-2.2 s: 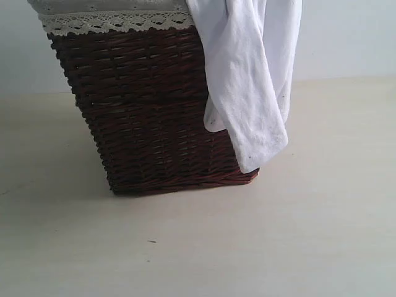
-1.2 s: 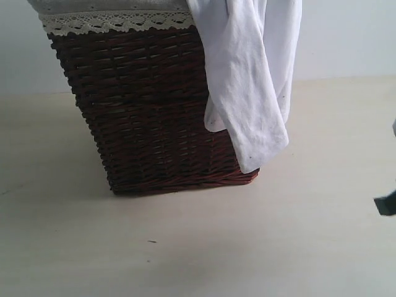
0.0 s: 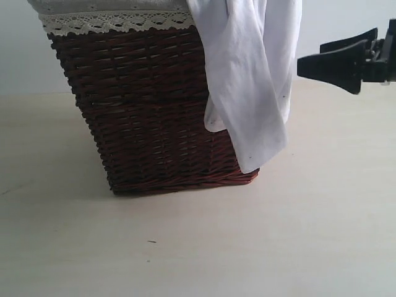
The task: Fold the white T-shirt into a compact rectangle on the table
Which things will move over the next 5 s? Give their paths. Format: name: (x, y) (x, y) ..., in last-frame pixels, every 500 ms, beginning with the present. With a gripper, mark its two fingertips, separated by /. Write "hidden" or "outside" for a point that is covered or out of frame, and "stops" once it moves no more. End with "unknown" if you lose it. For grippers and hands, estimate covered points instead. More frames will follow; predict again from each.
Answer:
white T-shirt with red lettering: (249, 68) (251, 66) (257, 61) (291, 36) hidden (379, 6) (386, 40) (392, 77) hidden (353, 130) (301, 150)
robot's right gripper: (295, 65)/(317, 50) (274, 53)/(279, 49) (280, 26)/(281, 25) outside outside outside outside outside outside outside outside

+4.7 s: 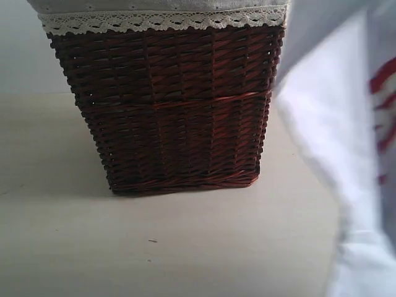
white T-shirt with red lettering: (353, 130) (266, 163) (250, 173) (264, 171) (311, 187) (358, 187) (306, 170) (251, 232) stops
dark wicker basket with lace trim: (172, 90) (172, 90) (172, 89) (171, 81) stops
robot's right gripper: outside (220, 49)/(220, 47) (222, 39)/(223, 38) (222, 39)/(222, 38) outside outside (243, 55)/(243, 54) (171, 145)/(183, 96) (277, 234)/(286, 211) (263, 228)/(277, 218) (248, 208)/(248, 207)

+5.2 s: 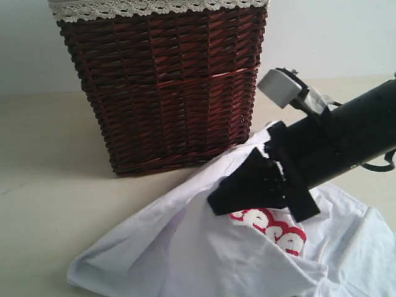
white T-shirt with red lettering: (251, 232) (250, 234) (249, 234) (249, 234) (249, 234) (249, 234) (249, 234) (249, 234) (250, 234) (252, 234) (278, 235)
robot's right gripper: (208, 210)/(208, 209) outside/(129, 295) (215, 175)/(226, 134) (249, 237)/(255, 229) (239, 261)/(248, 248) (216, 285)/(216, 284) outside (217, 204)/(228, 170) (319, 221)/(319, 221) (346, 224)/(346, 224) outside

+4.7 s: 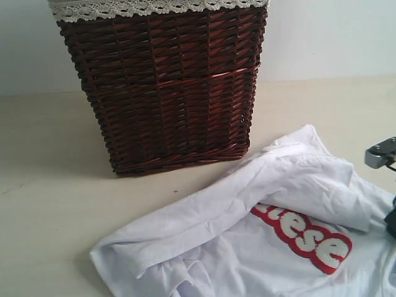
robot's right gripper: (390, 233)/(391, 232) (385, 190)/(390, 187) (357, 211)/(371, 205) (359, 219)/(359, 219) (357, 216)/(367, 212) (356, 220)/(357, 220) (364, 207)/(366, 206) (360, 211)/(369, 208) (338, 143)/(338, 143) (288, 118)/(289, 118) (279, 118)/(297, 112)

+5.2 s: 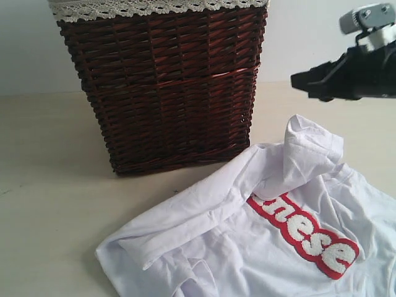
white T-shirt with red lettering: (279, 228) (279, 228) (281, 230) (291, 240) (291, 239) (291, 235) (291, 234) (291, 234) (282, 237) (274, 241) (272, 237)
robot's right gripper: (293, 79)/(312, 72) (363, 198)/(363, 198) (393, 232)/(394, 232) outside (362, 235)/(370, 224) (308, 138)/(318, 135) (307, 130)/(314, 122) (300, 235)/(304, 225) (292, 280)/(294, 269) (278, 237)/(285, 224) (261, 155)/(272, 150)

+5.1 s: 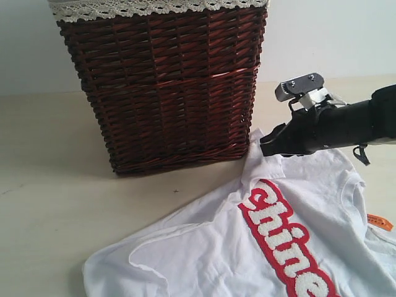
white T-shirt with red lettering: (272, 236) (273, 236) (281, 233) (309, 224) (307, 222) (306, 221) (305, 220) (308, 222) (312, 227) stops
robot's right gripper: (259, 144)/(270, 140) (290, 148)/(298, 141) (331, 172)/(331, 172) (380, 166)/(381, 166) (325, 175)/(330, 174) (277, 121)/(281, 120) (299, 117)/(312, 111) (362, 223)/(362, 223) (375, 217)/(375, 217) (298, 140)/(299, 140) (279, 142)/(279, 142)

